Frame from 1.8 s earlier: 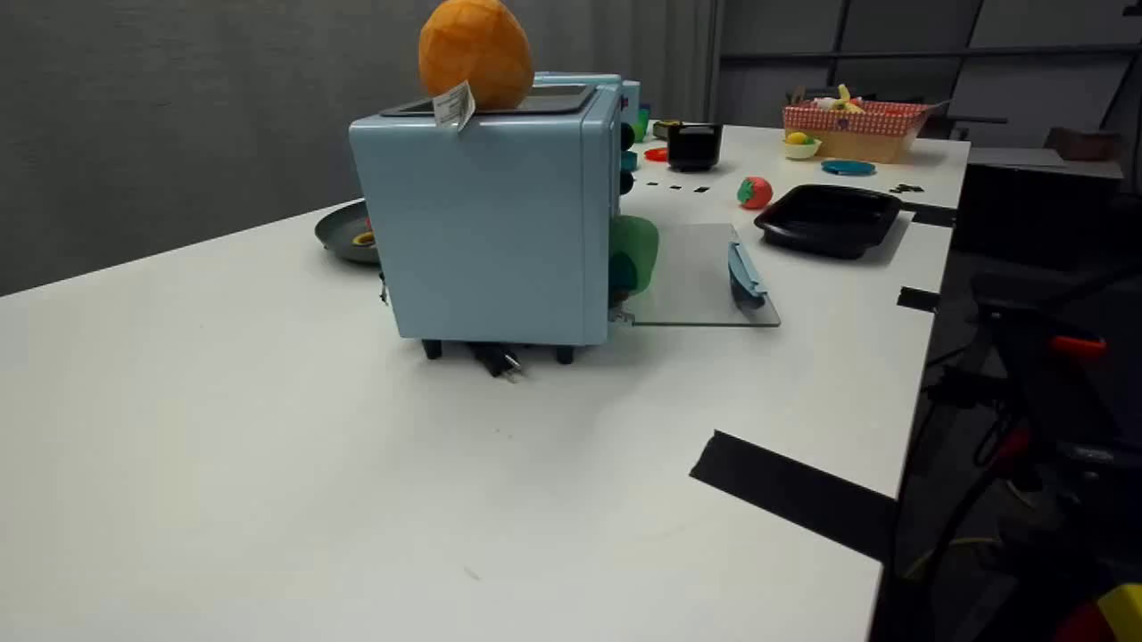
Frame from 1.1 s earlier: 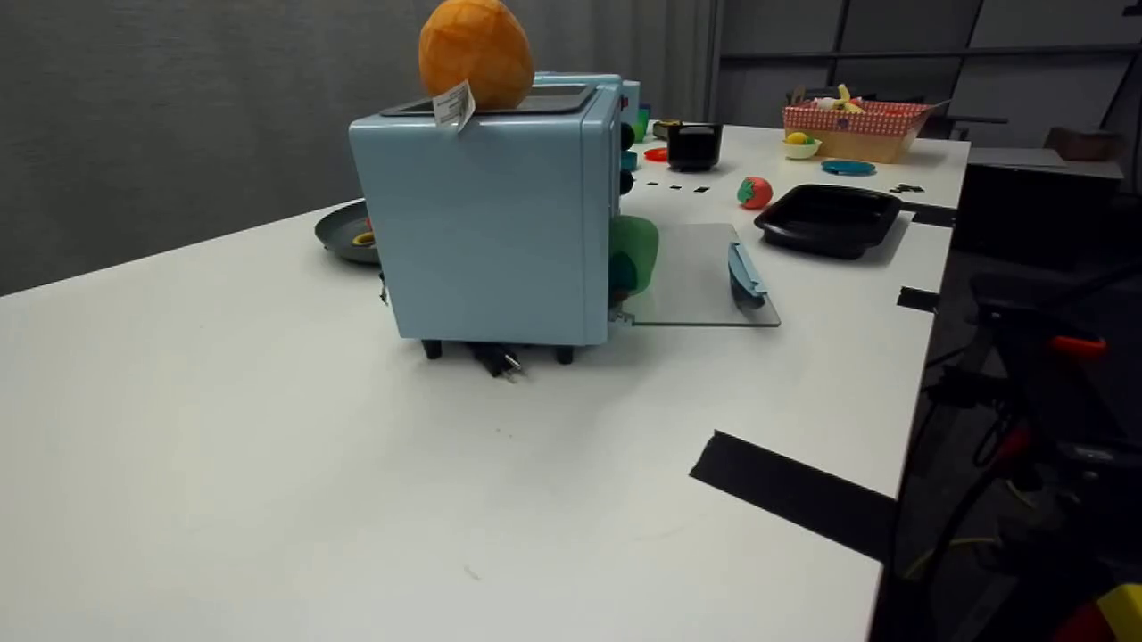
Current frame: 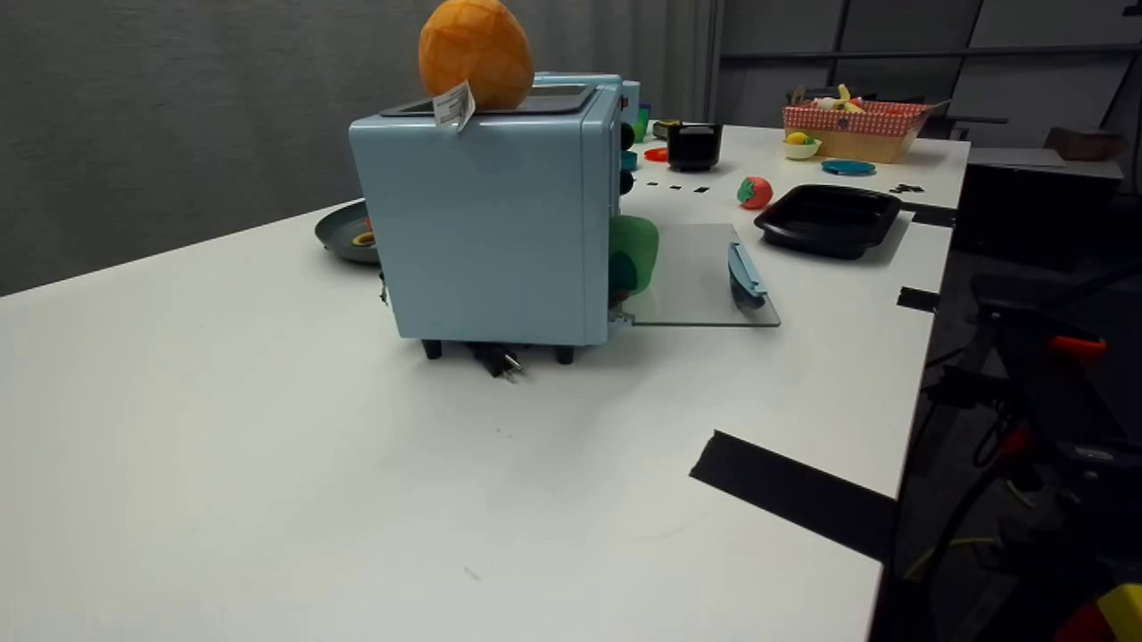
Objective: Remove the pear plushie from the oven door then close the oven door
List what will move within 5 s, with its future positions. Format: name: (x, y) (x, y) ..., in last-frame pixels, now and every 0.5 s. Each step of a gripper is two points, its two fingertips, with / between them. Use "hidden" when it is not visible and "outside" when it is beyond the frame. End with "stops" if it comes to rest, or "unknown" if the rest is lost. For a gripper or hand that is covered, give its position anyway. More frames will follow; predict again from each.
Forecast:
gripper: outside outside outside outside outside (781, 44)/(795, 59) (730, 102)/(732, 124) (688, 148)/(683, 173) (660, 190)/(651, 217) (643, 219)/(633, 249) (630, 250)/(623, 271)

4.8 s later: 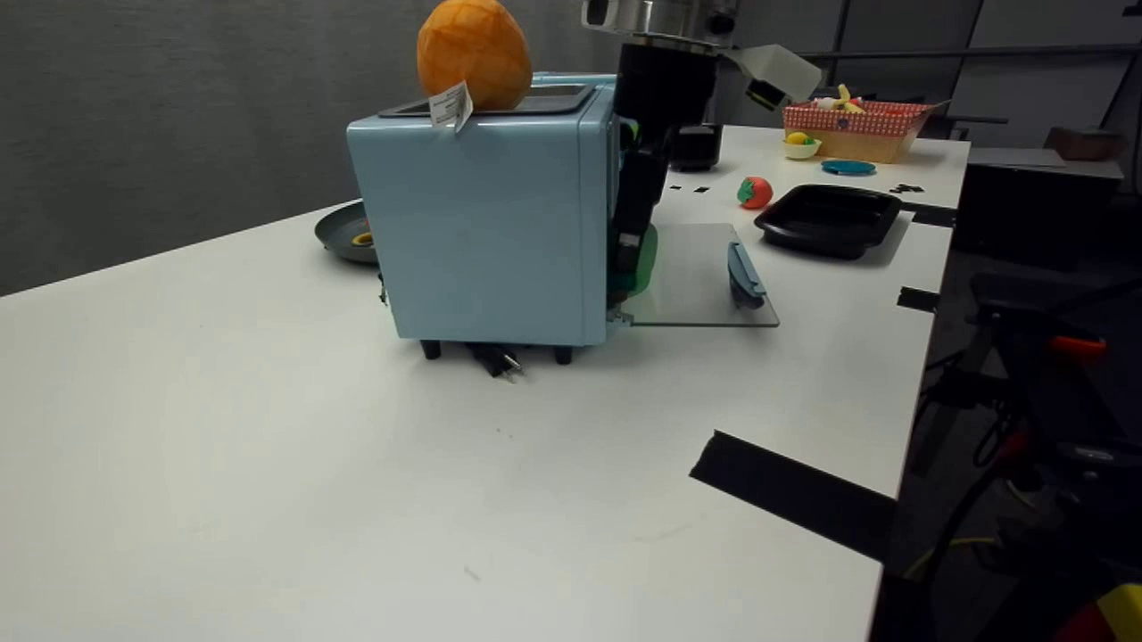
green pear plushie: (617, 257) (618, 258) (623, 259) (656, 263) (621, 246) (590, 250) (587, 285) (557, 322) (543, 355) (626, 372) (709, 390)
gripper: (632, 242)/(623, 269) (625, 252)/(622, 263) (630, 262)/(629, 268) (665, 267)/(667, 274) (626, 248)/(629, 255) (595, 249)/(597, 256) (594, 285)/(596, 294) (557, 258)/(557, 267) (544, 235)/(545, 267) (547, 230)/(549, 273) (584, 241)/(587, 286)

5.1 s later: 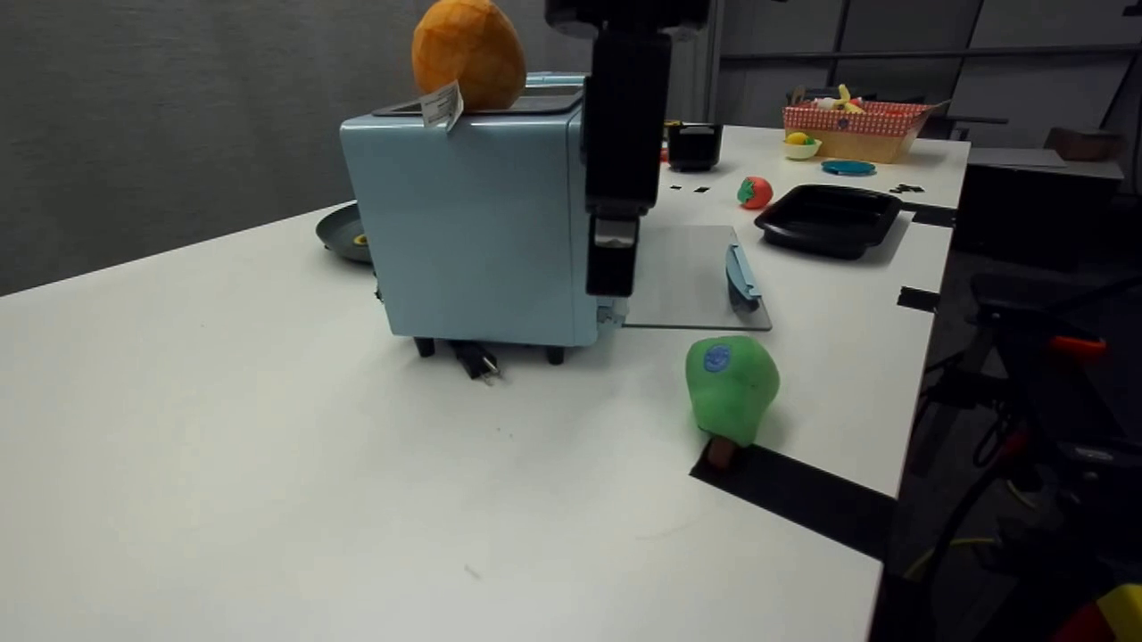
gripper: (602, 245)/(608, 291) (675, 238)/(680, 276) (730, 249)/(734, 287) (774, 258)/(779, 296) (809, 273)/(812, 313) (807, 276)/(798, 318) (808, 284)/(798, 328) (796, 283)/(780, 327) (798, 281)/(779, 326) (801, 274)/(775, 324) (804, 268)/(772, 320)

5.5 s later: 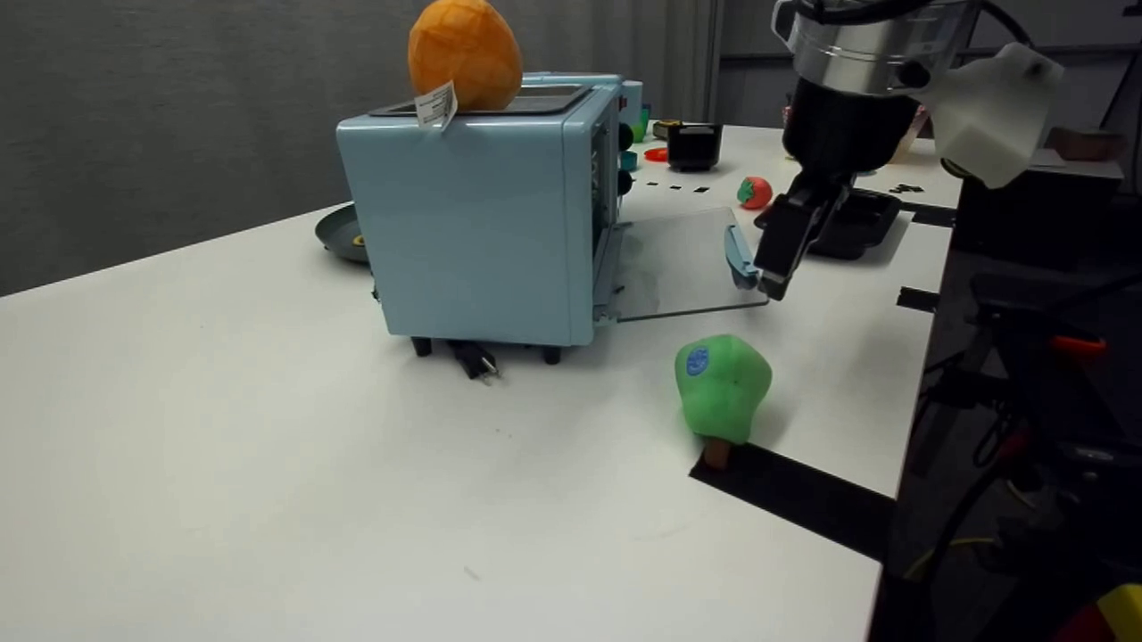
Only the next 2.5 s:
glass oven door: (687, 264) (669, 229) (646, 215) (623, 202) stops
gripper: (805, 243)/(769, 294) (782, 196)/(739, 241) (723, 115)/(668, 146) (712, 43)/(651, 62) outside outside/(642, 1)

